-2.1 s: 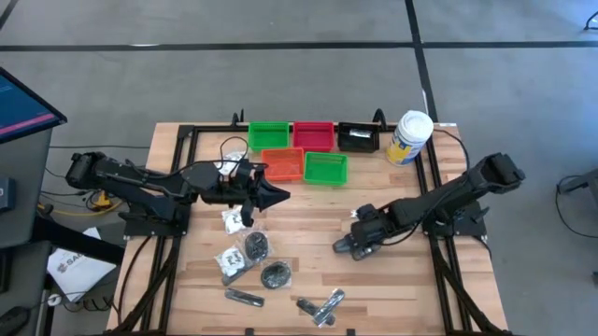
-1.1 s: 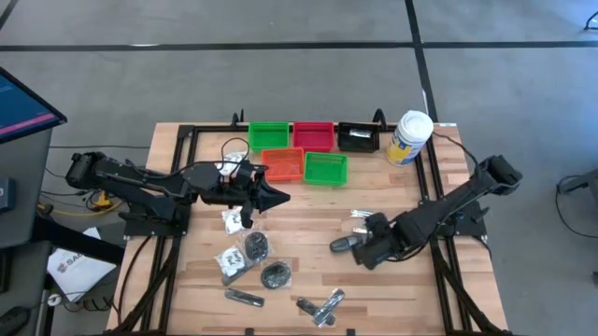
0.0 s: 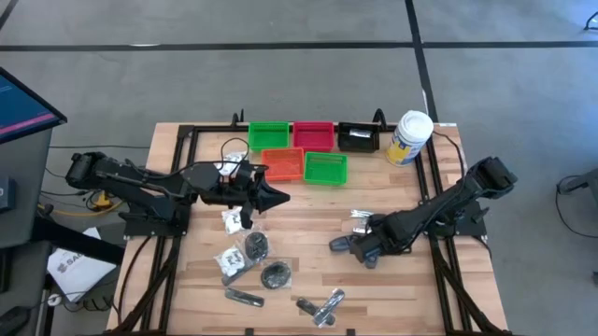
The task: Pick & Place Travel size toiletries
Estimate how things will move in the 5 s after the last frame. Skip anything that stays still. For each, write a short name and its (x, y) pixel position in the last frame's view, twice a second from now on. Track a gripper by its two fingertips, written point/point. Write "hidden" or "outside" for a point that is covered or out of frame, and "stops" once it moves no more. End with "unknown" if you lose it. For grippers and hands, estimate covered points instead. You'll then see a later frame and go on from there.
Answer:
dark gray toiletry bottle: (370, 254) (370, 254) (370, 254) (370, 254) (370, 254) (370, 255) (366, 257) (360, 254) (344, 241) (323, 226) (303, 210)
robot's left gripper: (290, 198)/(290, 198) (290, 198)/(290, 198) (290, 198)/(290, 198) (290, 198)/(290, 198) (290, 198)/(290, 198) (290, 198)/(290, 198) (290, 198)/(290, 198) (290, 201)/(290, 202) (287, 209)/(287, 209) (283, 213)/(283, 213) (282, 213)/(283, 217)
robot's right gripper: (364, 250)/(383, 250) (363, 247)/(381, 248) (362, 244)/(380, 244) (364, 250)/(381, 249) (363, 247)/(378, 248) (365, 248)/(377, 248) (358, 253)/(369, 251) (352, 250)/(364, 247) (329, 233)/(340, 229) (313, 213)/(323, 208) (295, 203)/(303, 199)

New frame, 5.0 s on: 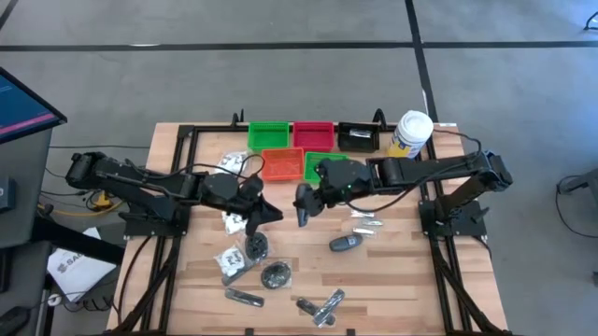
dark gray toiletry bottle: (303, 210) (299, 196) (296, 175) (294, 167) (294, 163) (296, 162) (295, 166) (293, 170) (291, 174) (286, 166) (287, 164)
robot's left gripper: (282, 213)/(283, 217) (279, 194)/(285, 210) (277, 169)/(286, 188) (279, 155)/(288, 177) (287, 150)/(296, 174) (289, 150)/(298, 174) (287, 167)/(293, 188) (288, 174)/(290, 191) (290, 173)/(288, 186) (291, 175)/(287, 187) (293, 170)/(288, 181)
robot's right gripper: (295, 203)/(303, 199) (292, 186)/(301, 185) (293, 164)/(302, 164) (290, 156)/(299, 156) (292, 151)/(300, 152) (292, 154)/(302, 152) (290, 164)/(300, 160) (288, 170)/(297, 165) (283, 171)/(290, 167) (279, 167)/(284, 162) (279, 164)/(285, 160)

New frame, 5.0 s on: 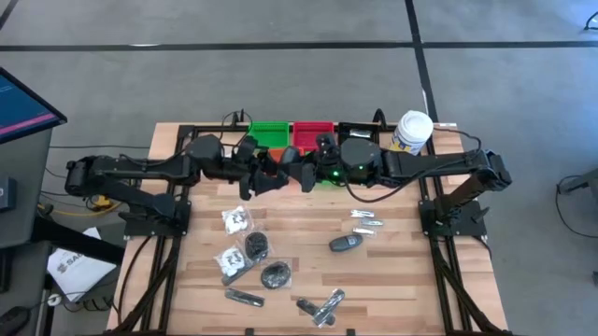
dark gray toiletry bottle: (287, 164) (288, 166) (288, 164) (288, 165) (288, 165) (288, 167) (289, 167) (291, 165) (311, 162) (332, 159) (332, 163)
robot's left gripper: (293, 170)/(288, 181) (298, 178)/(294, 185) (298, 171)/(294, 179) (298, 172)/(294, 178) (298, 173)/(294, 179) (298, 174)/(294, 180) (297, 176)/(293, 182) (299, 172)/(297, 178) (321, 173)/(321, 181) (332, 159)/(334, 169) (330, 162)/(330, 172)
robot's right gripper: (279, 164)/(285, 160) (279, 166)/(285, 161) (280, 166)/(285, 161) (279, 167)/(285, 162) (279, 168)/(286, 162) (279, 171)/(285, 165) (291, 174)/(299, 166) (328, 171)/(340, 165) (345, 180)/(358, 173) (374, 190)/(382, 174) (377, 194)/(383, 178)

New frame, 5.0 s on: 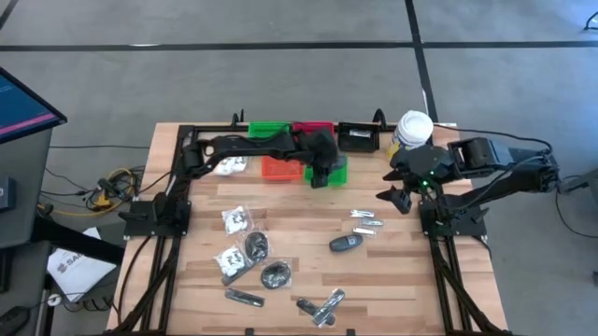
robot's left gripper: (330, 162)/(330, 172) (327, 160)/(328, 171) (327, 164)/(327, 175) (327, 166)/(327, 177) (327, 165)/(327, 178) (328, 157)/(329, 170) (331, 141)/(334, 155) (331, 134)/(336, 148) (331, 139)/(337, 153) (320, 157)/(324, 173) (289, 183)/(293, 197)
robot's right gripper: (377, 194)/(383, 178) (367, 186)/(373, 171) (366, 182)/(373, 167) (366, 182)/(373, 167) (366, 182)/(373, 167) (367, 183)/(373, 167) (367, 183)/(373, 167) (369, 184)/(375, 169) (369, 192)/(375, 176) (350, 208)/(358, 192) (333, 215)/(342, 201)

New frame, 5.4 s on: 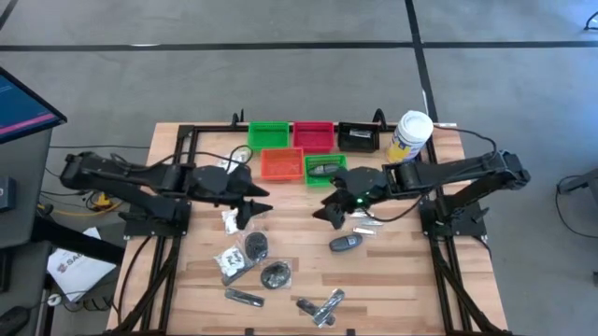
robot's left gripper: (269, 195)/(272, 208) (258, 212)/(262, 221) (244, 230)/(251, 236) (232, 241)/(240, 244) (234, 237)/(243, 240) (236, 235)/(245, 237) (236, 240)/(245, 241) (238, 239)/(248, 241) (248, 237)/(257, 239) (253, 227)/(262, 231) (255, 232)/(262, 236)
robot's right gripper: (313, 215)/(322, 204) (295, 216)/(305, 208) (290, 218)/(300, 211) stops

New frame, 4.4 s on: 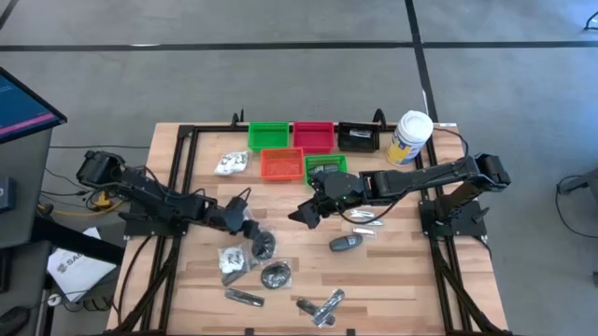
round black item in clear bag: (263, 245) (266, 246) (268, 248) (270, 249) (271, 245) (273, 236) (273, 222) (270, 209) (269, 201) (268, 197) (266, 192)
robot's left gripper: (251, 228)/(260, 231) (254, 231)/(262, 235) (261, 238)/(266, 241) (263, 239)/(265, 240) (264, 241)/(264, 242) (268, 228)/(268, 228) (265, 213)/(265, 214) (260, 201)/(260, 201) (258, 195)/(258, 195) (254, 193)/(254, 193) (251, 185)/(251, 185)
robot's right gripper: (289, 216)/(298, 208) (289, 216)/(298, 208) (289, 216)/(299, 208) (289, 216)/(299, 208) (289, 216)/(299, 208) (289, 216)/(299, 208) (288, 215)/(298, 207) (288, 214)/(297, 206) (281, 205)/(288, 196) (279, 199)/(285, 191) (277, 197)/(283, 189)

